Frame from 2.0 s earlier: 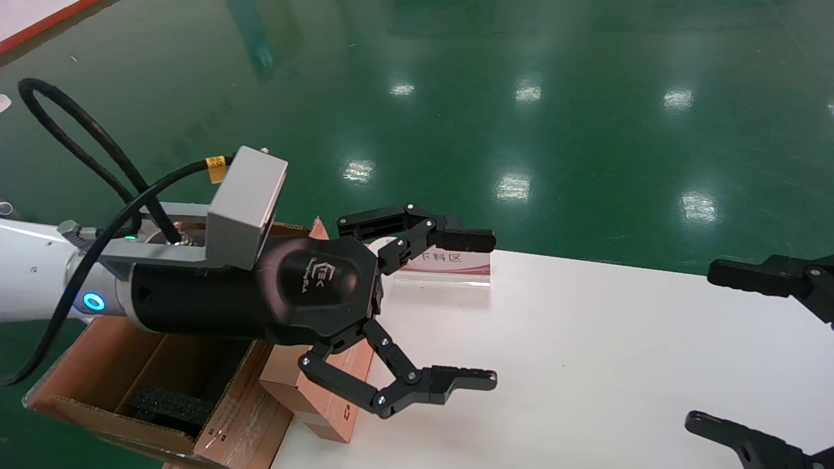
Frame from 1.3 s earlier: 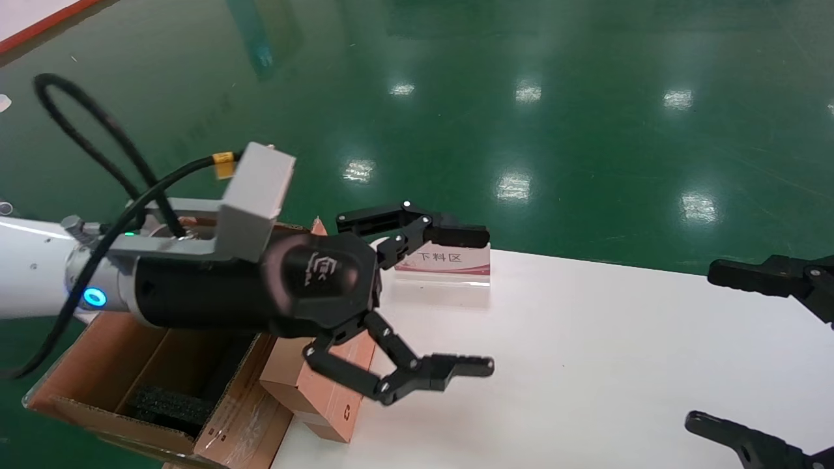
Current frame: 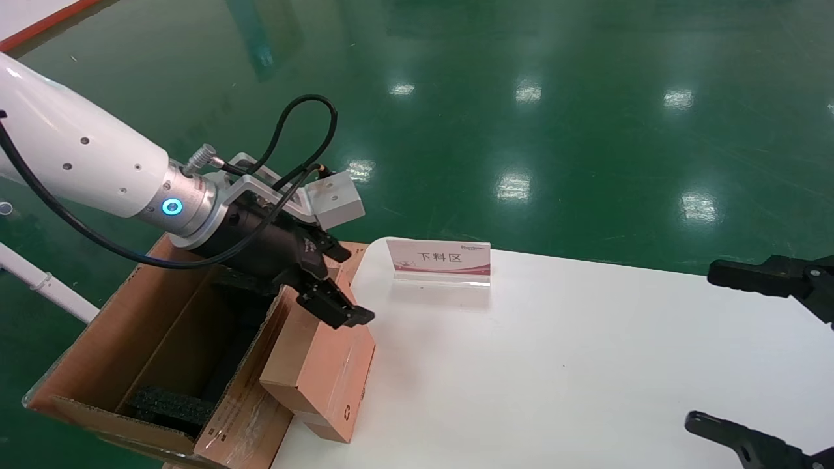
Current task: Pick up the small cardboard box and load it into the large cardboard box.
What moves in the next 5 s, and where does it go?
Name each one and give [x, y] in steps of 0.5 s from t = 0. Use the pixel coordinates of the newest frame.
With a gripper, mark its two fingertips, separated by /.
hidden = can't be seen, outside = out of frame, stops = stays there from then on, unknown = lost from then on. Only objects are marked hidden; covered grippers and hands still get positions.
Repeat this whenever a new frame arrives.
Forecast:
small cardboard box: [321, 353] [321, 353] [320, 353] [319, 353] [318, 353] [318, 353] [319, 353] [323, 357] [343, 305] [249, 219] [166, 169]
robot's left gripper: [374, 322]/[362, 269] [345, 329]/[331, 277] [325, 344]/[310, 293] [316, 365]/[301, 314] [315, 379]/[301, 328] [315, 379]/[301, 329] [316, 375]/[304, 334] [316, 367]/[309, 343] [330, 300]/[322, 282] [278, 157]/[265, 141] [172, 184]/[157, 169]
robot's right gripper: [797, 443]/[808, 299] [797, 443]/[808, 299] [797, 443]/[808, 299] [797, 443]/[808, 299] [797, 443]/[809, 299] [797, 443]/[809, 299] [797, 443]/[809, 299] [793, 437]/[804, 301] [776, 410]/[786, 313] [764, 376]/[769, 336] [763, 359]/[764, 350]

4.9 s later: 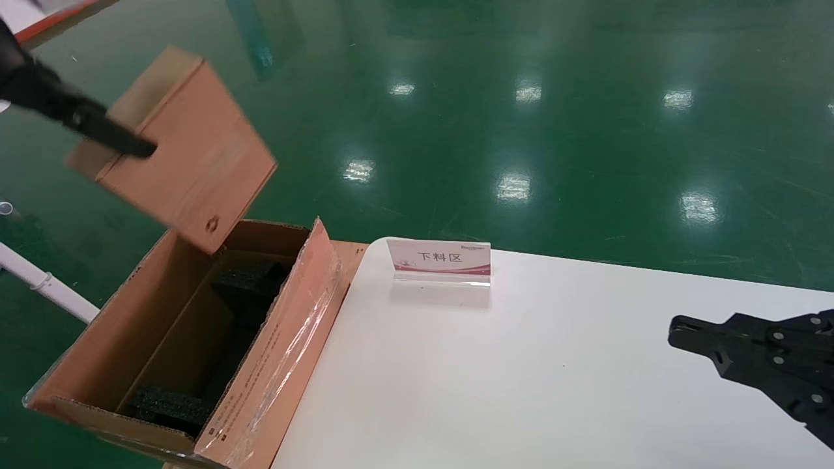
small cardboard box: [175, 150] [133, 248] [145, 279] [151, 305] [141, 309] [137, 306] [138, 305] [140, 310] [140, 318] [142, 317] [146, 311]
robot's left gripper: [186, 166]/[172, 150] [143, 244]/[128, 231] [147, 279]/[132, 268] [152, 300]/[138, 291] [140, 303]/[125, 293] [136, 300]/[120, 290] [135, 300]/[120, 290] [137, 305]/[123, 296] [137, 319]/[124, 311] [140, 315]/[127, 308] [146, 298]/[133, 290]
robot's right gripper: [763, 361]/[764, 348] [763, 358]/[764, 351] [763, 361]/[765, 348] [765, 383]/[772, 330] [781, 419]/[791, 309] [796, 440]/[807, 300] stops

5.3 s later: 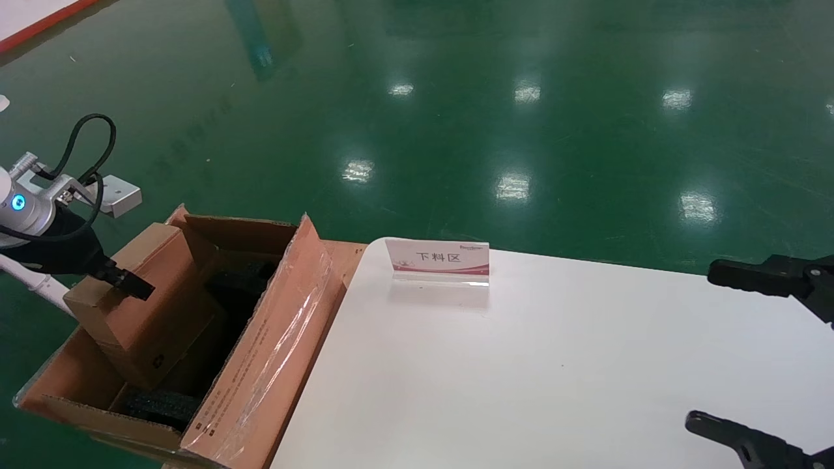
small cardboard box: [149, 307] [150, 307] [150, 307] [147, 307] [180, 338] [212, 369] stops
robot's left gripper: [148, 292]/[135, 284] [146, 290]/[133, 283] [142, 297]/[129, 289] [140, 297]/[126, 289] [145, 299]/[120, 284] [211, 261]/[178, 234] [273, 237]/[240, 201] [329, 260]/[305, 217] [416, 312]/[403, 255] [486, 363]/[482, 285] [512, 394]/[516, 283]

